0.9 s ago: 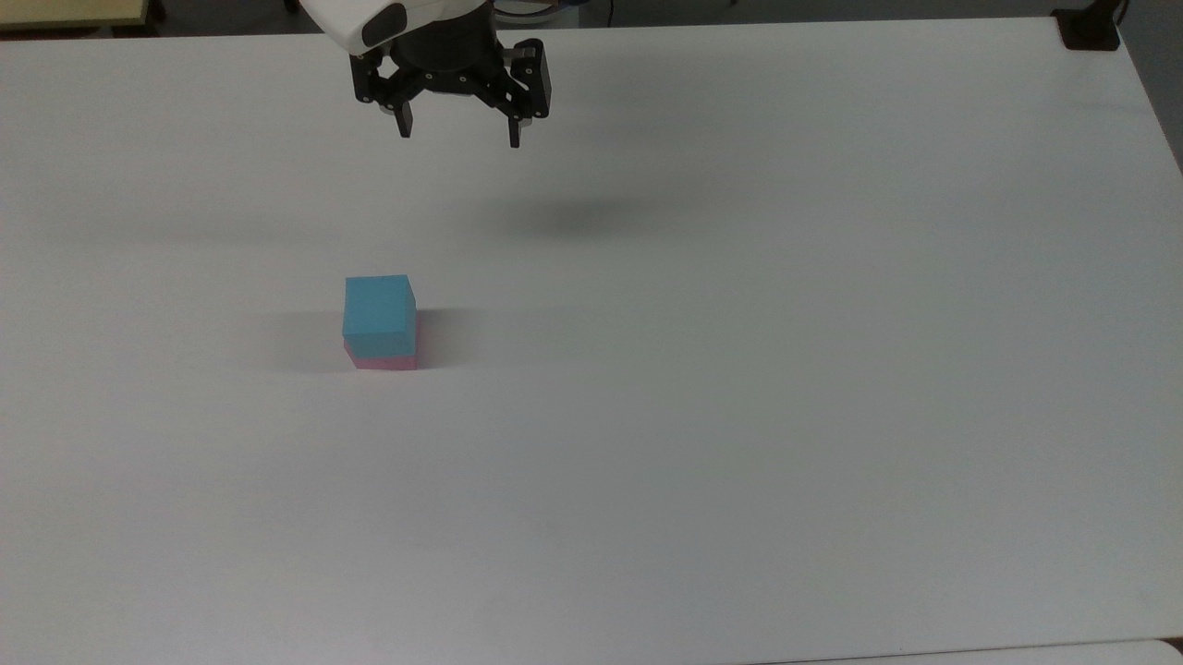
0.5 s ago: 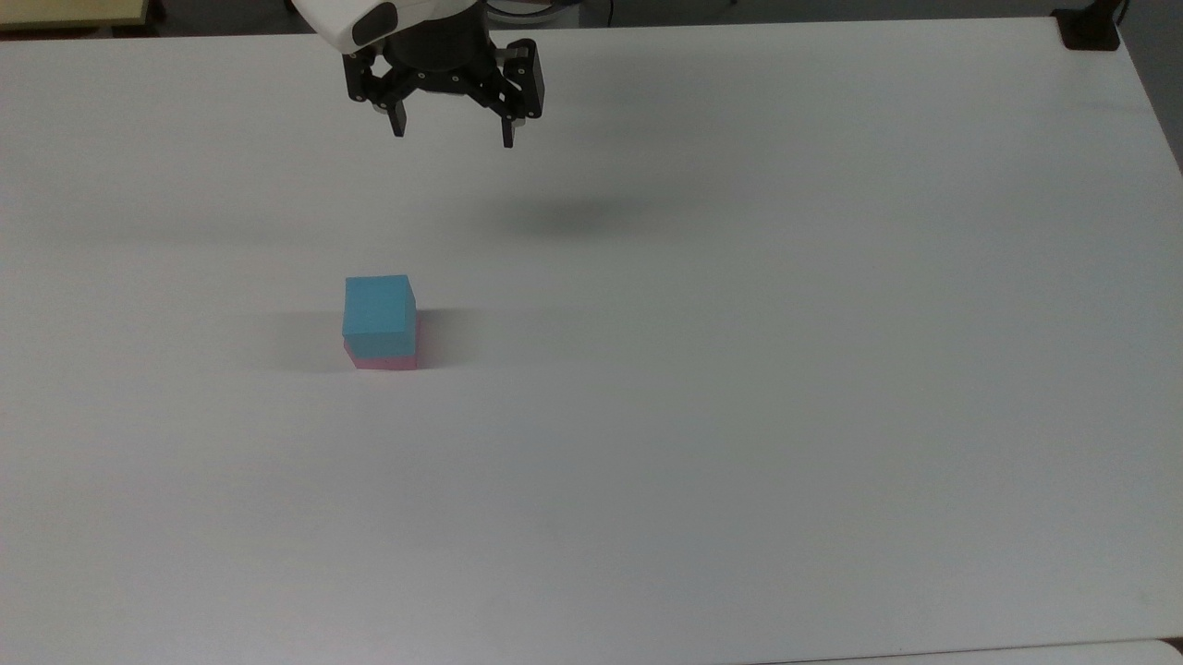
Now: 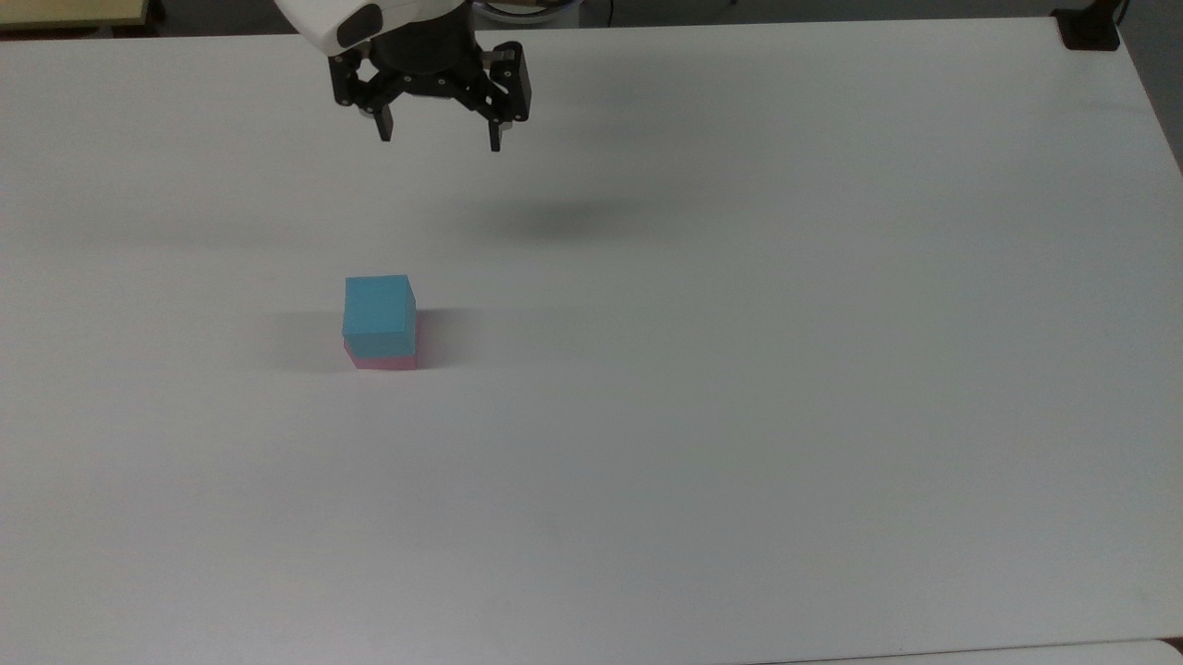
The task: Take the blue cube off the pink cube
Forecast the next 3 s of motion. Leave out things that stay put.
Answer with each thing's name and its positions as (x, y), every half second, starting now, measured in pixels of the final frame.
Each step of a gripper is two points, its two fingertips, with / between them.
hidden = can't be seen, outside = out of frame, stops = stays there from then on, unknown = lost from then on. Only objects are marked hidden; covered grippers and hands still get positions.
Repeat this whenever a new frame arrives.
blue cube: (379, 318) (379, 318) (379, 318) (377, 318) (446, 321) (537, 334) (546, 329)
black robot gripper: (386, 140)/(495, 150) (311, 224)/(417, 232) (316, 281)/(415, 287) (340, 304)/(409, 309) (414, 308)/(477, 314) (488, 323)/(565, 321) (470, 243)/(569, 245)

